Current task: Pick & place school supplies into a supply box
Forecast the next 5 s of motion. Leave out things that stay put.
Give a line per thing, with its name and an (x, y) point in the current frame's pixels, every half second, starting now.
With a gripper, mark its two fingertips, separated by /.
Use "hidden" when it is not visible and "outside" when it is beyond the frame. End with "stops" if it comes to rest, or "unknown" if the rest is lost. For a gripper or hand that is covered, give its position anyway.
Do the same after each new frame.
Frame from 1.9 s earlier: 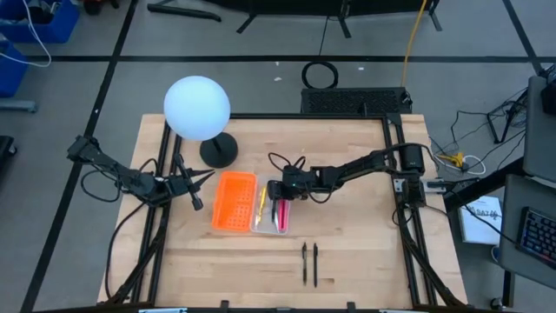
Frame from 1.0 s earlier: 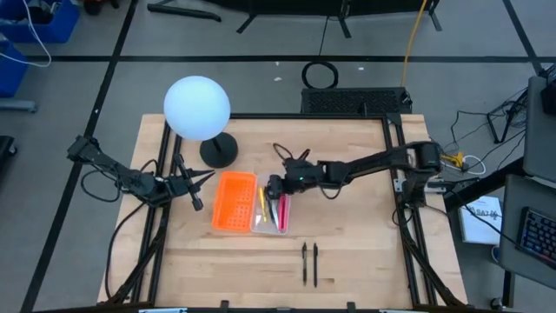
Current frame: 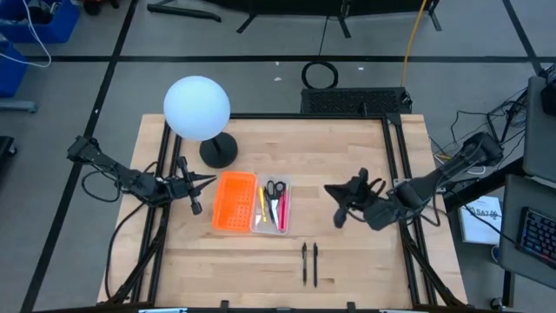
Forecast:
robot's left gripper: (216, 176)/(217, 178) (219, 195)/(219, 198) (219, 193)/(219, 195) (221, 194)/(221, 196) (239, 218)/(238, 220) (281, 262)/(280, 264) (305, 267)/(303, 269) (305, 246)/(303, 250) (241, 213)/(241, 213) (211, 207)/(211, 207) (208, 212)/(208, 212)
robot's right gripper: (324, 186)/(324, 186) (336, 202)/(336, 202) (348, 194)/(348, 194) (353, 188)/(353, 188) (352, 185)/(352, 185) (352, 184)/(352, 184) (347, 187)/(347, 187) (347, 186)/(347, 186) (346, 190)/(346, 190) (346, 188)/(346, 188) (341, 187)/(341, 187)

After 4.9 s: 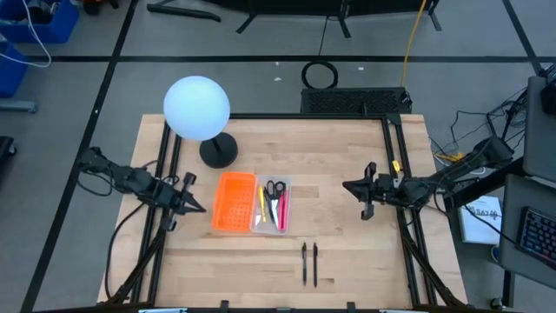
black pen: (315, 264) (315, 264) (315, 264) (315, 264) hidden (315, 264) (320, 263) (323, 264) (310, 237) (283, 210) (271, 201)
robot's left gripper: (206, 211)/(206, 211) (214, 206)/(214, 207) (216, 197)/(216, 199) stops
robot's right gripper: (342, 184)/(342, 184) (342, 182)/(342, 182) (310, 218)/(310, 218) (296, 267)/(296, 267) (304, 269)/(305, 269) (311, 270)/(320, 269) (324, 263)/(331, 262) (333, 261)/(334, 261) (313, 240)/(314, 239) (274, 202)/(275, 202) (269, 202)/(270, 202)

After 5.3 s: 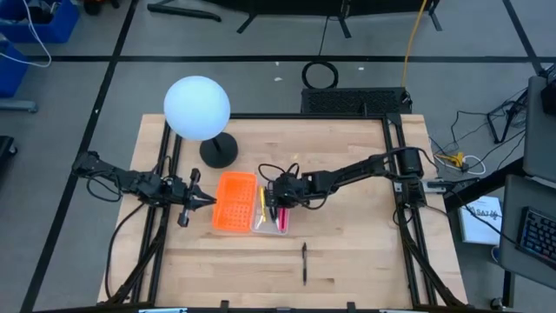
black pen: (304, 263) (304, 263) (304, 263) (304, 263) (304, 263) (304, 263) (306, 263) (309, 266) (309, 253) (291, 219) (280, 207)
robot's right gripper: (272, 204)/(274, 204) (269, 199)/(275, 199) (285, 229)/(290, 228) (282, 270)/(283, 270) (301, 272)/(302, 272) (296, 276)/(304, 274) (305, 268)/(313, 267) (324, 267)/(326, 266) (314, 258)/(315, 257) (293, 211)/(294, 211) (273, 203)/(274, 203)

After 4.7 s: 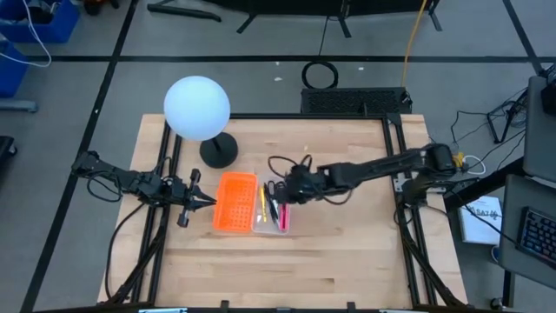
robot's left gripper: (217, 202)/(216, 204) (217, 201)/(216, 203) (217, 202)/(216, 204) (216, 201)/(216, 203) (214, 197)/(214, 200) (208, 186)/(208, 186) (211, 187)/(211, 187) (216, 192)/(216, 192) stops
robot's right gripper: (283, 200)/(284, 200) (275, 205)/(276, 205) (274, 205)/(279, 205) (271, 192)/(274, 189) (277, 186)/(277, 186) (299, 186)/(299, 186) (333, 175)/(333, 175) (342, 178)/(342, 178) (340, 181)/(340, 181) (342, 190)/(342, 190) (342, 190)/(342, 190)

